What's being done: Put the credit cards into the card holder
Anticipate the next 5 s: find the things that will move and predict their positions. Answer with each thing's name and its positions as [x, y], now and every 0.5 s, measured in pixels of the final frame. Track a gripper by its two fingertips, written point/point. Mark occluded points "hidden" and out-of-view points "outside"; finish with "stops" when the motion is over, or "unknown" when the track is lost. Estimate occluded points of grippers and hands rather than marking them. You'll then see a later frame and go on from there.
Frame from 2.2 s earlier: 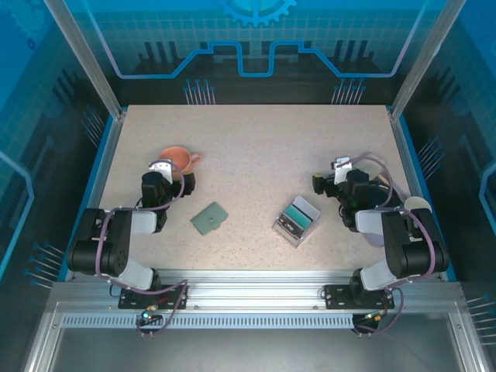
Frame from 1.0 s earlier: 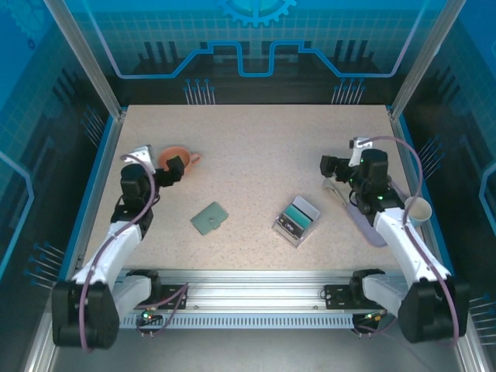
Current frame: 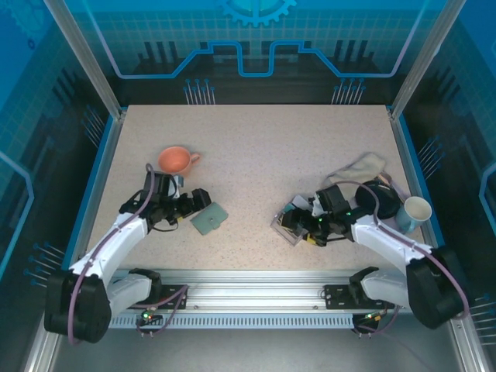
green card holder wallet: [209, 218] [212, 218] [216, 219] [221, 219] [222, 219] [235, 219] [238, 219] [239, 219] [239, 219] [243, 217] [244, 218]
clear plastic box of cards: [294, 220] [282, 200] [273, 184] stops
white credit card with black stripe: [303, 207] [291, 188] [281, 173] stops
robot's left gripper: [188, 212]/[208, 201] [188, 217]/[211, 208] [204, 219]/[221, 214] [219, 223]/[234, 218] [208, 217]/[225, 210] [223, 222]/[232, 217] [227, 222]/[234, 219] [221, 221]/[233, 215] [228, 219]/[236, 216] [234, 215]/[235, 215] [237, 215]/[237, 215]
robot's right gripper: [283, 225]/[303, 237] [263, 193]/[282, 204] [268, 203]/[287, 209] [263, 223]/[273, 225] [246, 222]/[255, 224] [244, 224]/[251, 226] [246, 226]/[251, 227] [247, 226]/[252, 227] [247, 226]/[252, 227] [251, 223]/[257, 224] [245, 213]/[253, 213]

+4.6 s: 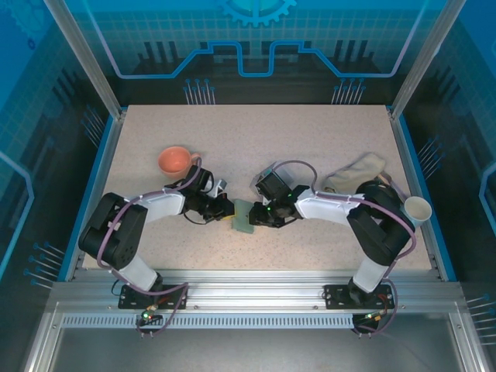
green card holder wallet: [243, 216] [244, 218] [245, 220] [245, 220] [245, 220] [244, 221] [244, 224] [243, 226] [243, 227] [250, 227] [255, 227]
robot's left gripper: [235, 215]/[236, 214] [238, 214]/[238, 214] [236, 217]/[236, 217] [236, 219]/[236, 219] [236, 218]/[237, 218] [235, 219]/[235, 219] [235, 221]/[235, 221] [234, 226]/[234, 226] [234, 226]/[234, 226] [228, 227]/[241, 223] [241, 225]/[256, 225]
robot's right gripper: [252, 221]/[259, 222] [244, 214]/[252, 215] [245, 218]/[250, 218] [277, 219]/[280, 219] [243, 216]/[253, 215] [244, 222]/[254, 220] [254, 217]/[255, 217] [266, 214]/[278, 213] [244, 221]/[260, 220] [273, 221]/[273, 221] [273, 224]/[277, 224]

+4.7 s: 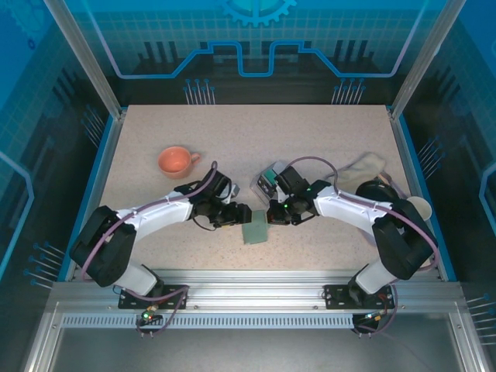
robot's left gripper: [234, 224]/[249, 221] [238, 227]/[254, 226] [241, 227]/[250, 227] [243, 226]/[254, 225] [243, 194]/[257, 187] [252, 193]/[262, 187] stops
robot's right gripper: [270, 221]/[270, 221] [278, 226]/[283, 226] [284, 229]/[287, 229] [284, 202]/[293, 202] [282, 165]/[297, 162] [279, 168]/[294, 162] [280, 174]/[294, 167] stops

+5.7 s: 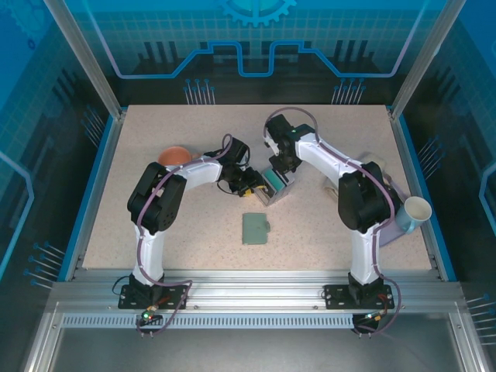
white credit card with black stripe: [281, 174] [282, 171] [279, 175] [275, 173] [273, 171] [277, 177] [275, 206] [273, 229] [265, 225] stops
robot's left gripper: [253, 192]/[261, 188] [252, 193]/[261, 188] [246, 188]/[262, 179] [265, 175]/[270, 168] [267, 168]/[267, 168] [253, 180]/[262, 172] [230, 217]/[244, 209] [235, 230]/[248, 225] [237, 233]/[249, 229] [238, 233]/[252, 228] [242, 226]/[260, 220]
robot's right gripper: [283, 169]/[288, 165] [282, 165]/[282, 165] [286, 170]/[286, 170] [275, 168]/[275, 168] [276, 167]/[278, 169] [282, 174]/[282, 174] [268, 217]/[268, 217] [276, 225]/[276, 225] [270, 221]/[270, 221] stops

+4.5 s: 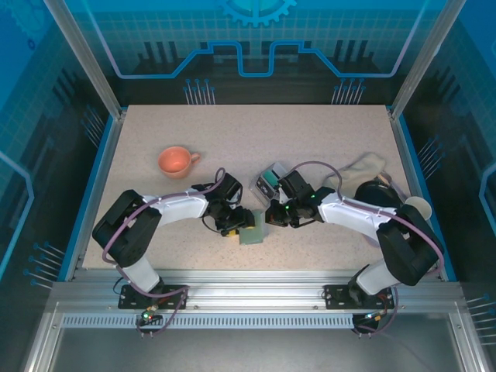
green card holder wallet: [251, 228] [256, 227] [260, 227] [261, 227] [263, 227] [260, 229] stops
white credit card with black stripe: [261, 224] [263, 224] [265, 225] [266, 225] [266, 225] [270, 224] [274, 223] [267, 223] [258, 227] stops
robot's left gripper: [238, 233]/[252, 228] [242, 226]/[260, 220] [243, 222]/[261, 216] [245, 221]/[262, 214] [252, 217]/[252, 217] [239, 219]/[239, 219] [234, 229]/[234, 229] [237, 228]/[237, 228] [235, 229]/[241, 226] [228, 229]/[240, 223] [225, 226]/[238, 220]
robot's right gripper: [267, 221]/[267, 221] [267, 219]/[267, 219] [269, 219]/[269, 219] [266, 216]/[266, 216] [266, 217]/[266, 217] [277, 218]/[277, 218] [280, 219]/[280, 219] [272, 219]/[272, 219] [262, 224]/[262, 224] stops

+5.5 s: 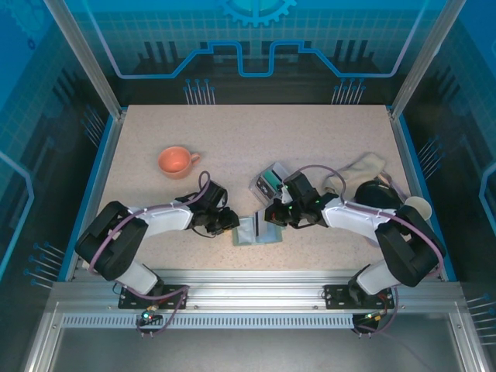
white credit card with black stripe: [261, 222] [260, 224] [258, 225] [257, 226] [263, 227] [270, 227] [277, 227] [274, 219] [258, 222] [256, 224] [254, 226]
robot's right gripper: [265, 219]/[265, 219] [262, 225]/[262, 225] [264, 220]/[264, 220] [262, 224]/[262, 224] [259, 224]/[259, 224] [278, 216]/[278, 216] [280, 223]/[280, 223] [276, 214]/[276, 214] [261, 217]/[261, 217] [262, 220]/[262, 220] [262, 223]/[262, 223]

